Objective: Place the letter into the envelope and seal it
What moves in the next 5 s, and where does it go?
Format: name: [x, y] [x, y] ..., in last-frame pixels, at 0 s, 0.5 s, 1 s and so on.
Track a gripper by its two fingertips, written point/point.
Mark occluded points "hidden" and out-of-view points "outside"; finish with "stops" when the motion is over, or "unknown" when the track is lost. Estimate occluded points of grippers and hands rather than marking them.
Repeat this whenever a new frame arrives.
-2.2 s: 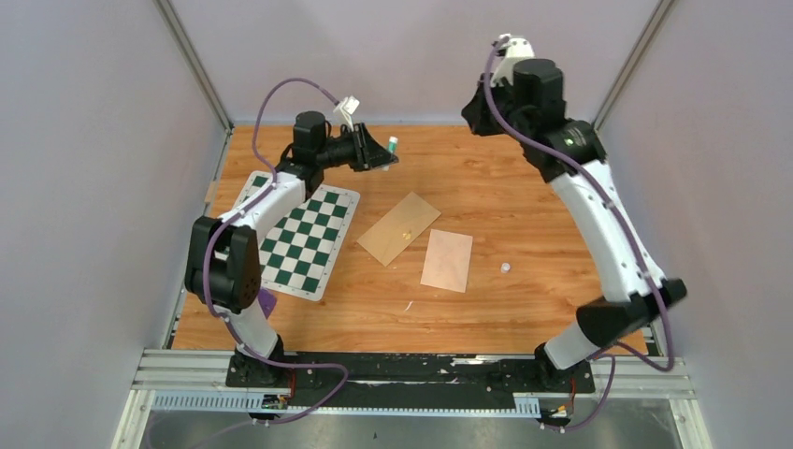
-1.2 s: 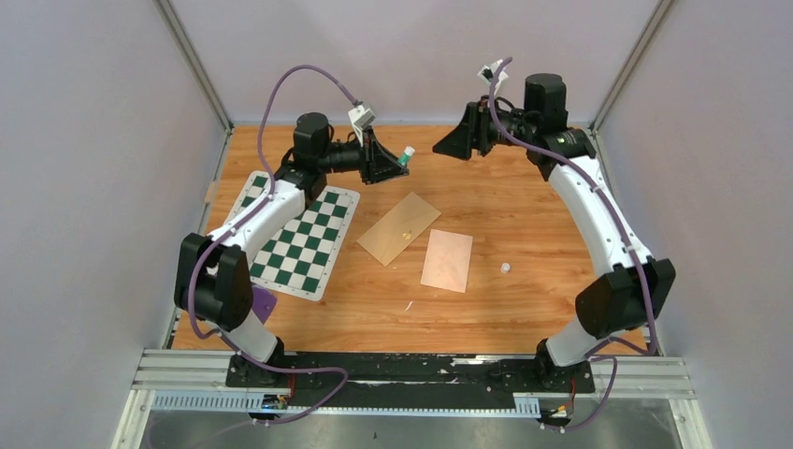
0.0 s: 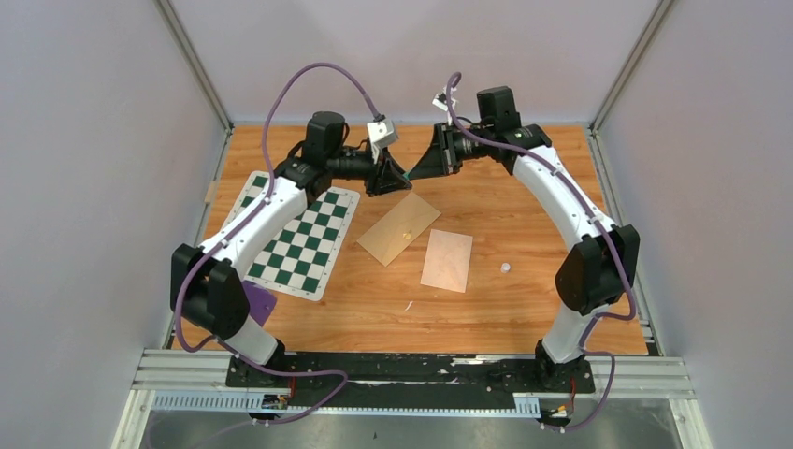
green and white glue stick: [405, 179] [436, 147] [423, 110] [416, 92] [415, 92] [409, 97] [406, 98] [402, 95] [401, 97] [405, 110] [406, 106]
robot's left gripper: [411, 181]/[412, 186] [393, 140]/[403, 149] [382, 82]/[392, 73] [398, 89]/[404, 76] [401, 84]/[405, 74] [404, 83]/[406, 76] [403, 85]/[406, 77] [400, 84]/[402, 78] [406, 94]/[409, 95] [413, 99]/[416, 102] [417, 95]/[419, 97]
robot's right gripper: [412, 175]/[413, 175] [440, 150]/[442, 150] [430, 95]/[436, 93] [418, 92]/[426, 87] [408, 95]/[415, 89] [403, 99]/[410, 93] [400, 99]/[407, 93] [398, 100]/[406, 93] [407, 158]/[421, 135] [412, 159]/[411, 147] [398, 134]/[397, 124]

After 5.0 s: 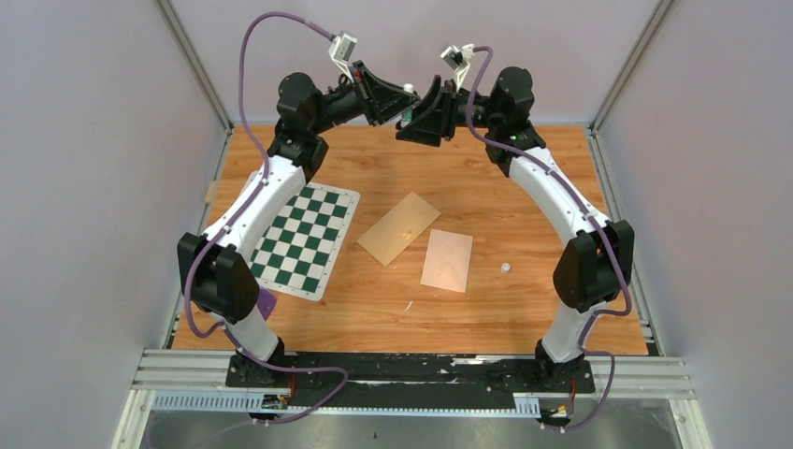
green and white glue stick: [406, 105] [405, 99] [393, 98] [391, 106] [393, 112] [392, 110] stops
robot's left gripper: [417, 94]/[419, 97] [415, 89]/[418, 91] [402, 84]/[406, 85] [401, 97]/[404, 99] [406, 102]/[408, 104] [407, 101]/[409, 104] [402, 100]/[406, 104] [402, 104]/[403, 107] [401, 104]/[403, 106] [399, 98]/[401, 100] [399, 98]/[401, 99]
robot's right gripper: [397, 133]/[397, 124] [393, 122]/[394, 119] [380, 121]/[399, 108] [408, 137]/[418, 119] [393, 134]/[398, 120] [384, 126]/[385, 123] [385, 123]/[386, 119] [385, 124]/[386, 120] [387, 132]/[390, 121] [390, 135]/[392, 124] [386, 128]/[388, 120]

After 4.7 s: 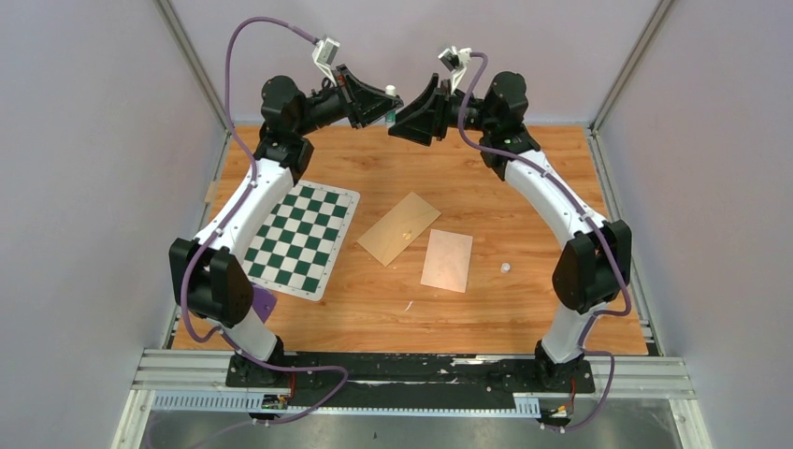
green and white glue stick: [390, 107] [388, 105] [383, 93] [384, 93] [389, 105] [390, 110] [390, 110] [388, 108] [385, 103] [380, 98] [375, 98]
robot's left gripper: [399, 98]/[401, 100] [399, 97]/[400, 99] [394, 88]/[396, 90] [390, 77]/[394, 78] [397, 96]/[399, 98] [400, 103]/[402, 105] [400, 103]/[402, 105] [400, 101]/[402, 103] [396, 93]/[398, 96] [392, 78]/[396, 80] [379, 85]/[384, 84]
robot's right gripper: [389, 129]/[391, 119] [386, 127]/[387, 122] [381, 118]/[383, 114] [381, 112]/[397, 100] [410, 145]/[416, 126] [392, 142]/[393, 127] [385, 127]/[385, 123] [384, 127]/[385, 121] [380, 117]/[383, 114] [381, 103]/[388, 100] [379, 107]/[386, 104]

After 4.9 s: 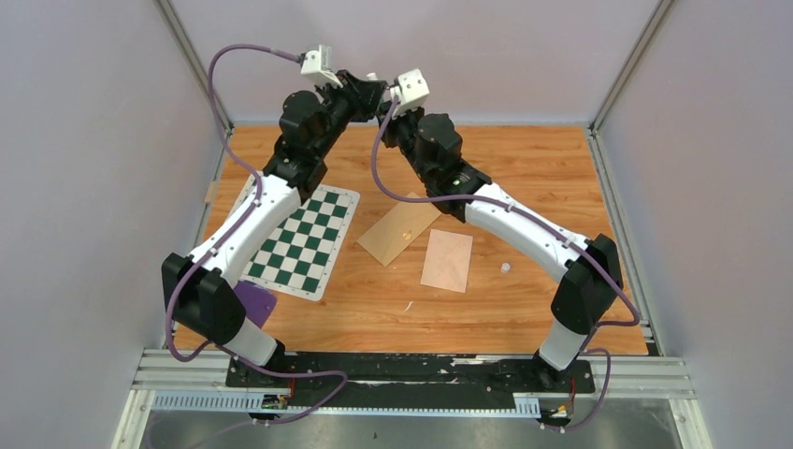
green and white glue stick: [375, 93] [373, 128] [372, 151] [373, 155] [373, 158] [372, 159] [372, 161] [371, 162] [371, 163] [370, 165] [370, 169]
small white cap: [506, 267] [506, 267] [506, 267] [504, 268] [503, 269] hidden hidden hidden hidden [488, 244] hidden
robot's left gripper: [380, 83]/[385, 83] [369, 113]/[374, 113] [379, 143]/[383, 146] [380, 148]/[384, 150] [380, 151]/[383, 153] [380, 152]/[383, 154] [379, 155]/[383, 157] [379, 154]/[382, 156] [378, 157]/[382, 159] [377, 159]/[380, 161] [376, 164]/[379, 166]
robot's right gripper: [380, 106]/[387, 103] [436, 132]/[461, 118] [480, 253]/[498, 240] [492, 267]/[509, 261] [497, 270]/[503, 267] [480, 252]/[485, 250] [481, 239]/[486, 236] [478, 249]/[493, 242] [481, 231]/[494, 227] [480, 240]/[494, 239] [485, 241]/[491, 240]

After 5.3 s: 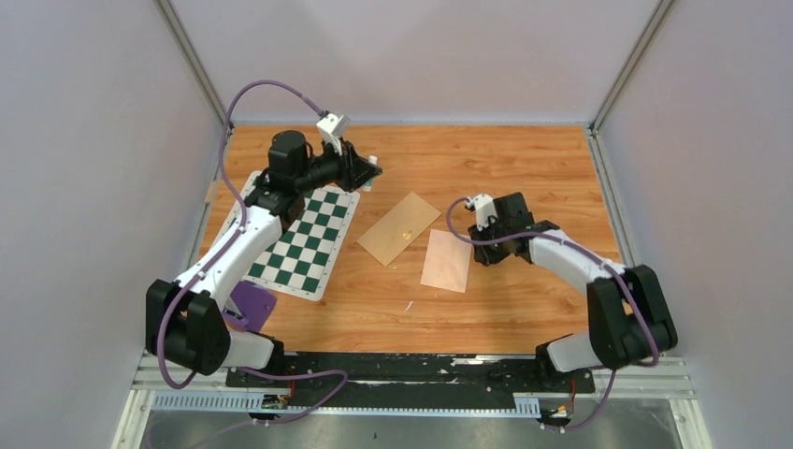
green and white glue stick: [369, 172] [370, 176] [371, 180] [372, 183] [372, 181] [373, 180] [374, 180] [375, 181] [375, 181] [375, 194] [373, 211]
small white cap: hidden hidden hidden [506, 286] [509, 277] [518, 273] [522, 270] hidden hidden hidden hidden
robot's left gripper: [377, 167]/[380, 169] [381, 178]/[384, 180] [380, 180]/[383, 182] [380, 179]/[383, 182] [380, 176]/[383, 178] [382, 174]/[385, 176] [382, 175]/[386, 177] [383, 176]/[386, 178] [383, 176]/[386, 178] [383, 176]/[386, 178] [377, 202]/[380, 206]
robot's right gripper: [477, 258]/[482, 255] [447, 255]/[449, 250] [466, 275]/[469, 274] [504, 286]/[509, 284] [500, 277]/[513, 270] [509, 278]/[525, 271] [511, 272]/[524, 265] [515, 275]/[525, 270] [518, 278]/[525, 273] [517, 275]/[522, 270] [509, 259]/[513, 253]

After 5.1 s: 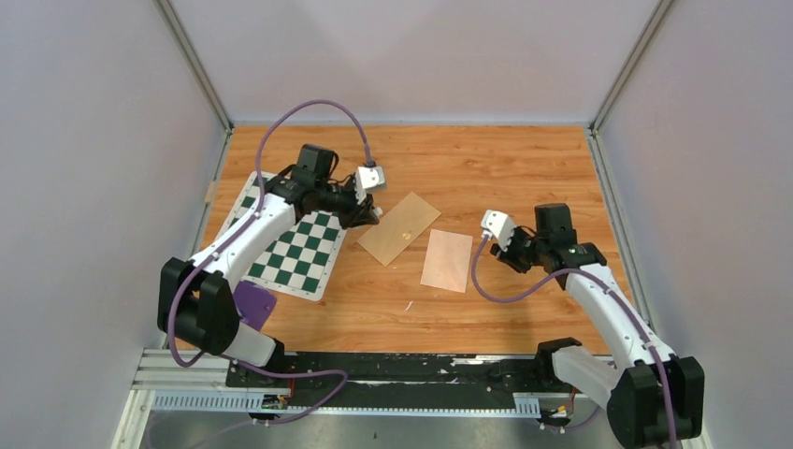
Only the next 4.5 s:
green and white glue stick: [373, 216] [383, 249] [400, 259] stops
small white cap: hidden hidden [441, 239] [424, 241] [422, 244] [420, 247] stops
robot's left gripper: [378, 217]/[379, 221] [397, 251]/[397, 255] [409, 264]/[410, 264] stops
robot's right gripper: [497, 258]/[500, 251] [459, 250]/[460, 242] [440, 245]/[439, 238] [425, 244]/[423, 237] [422, 250]/[420, 244] stops

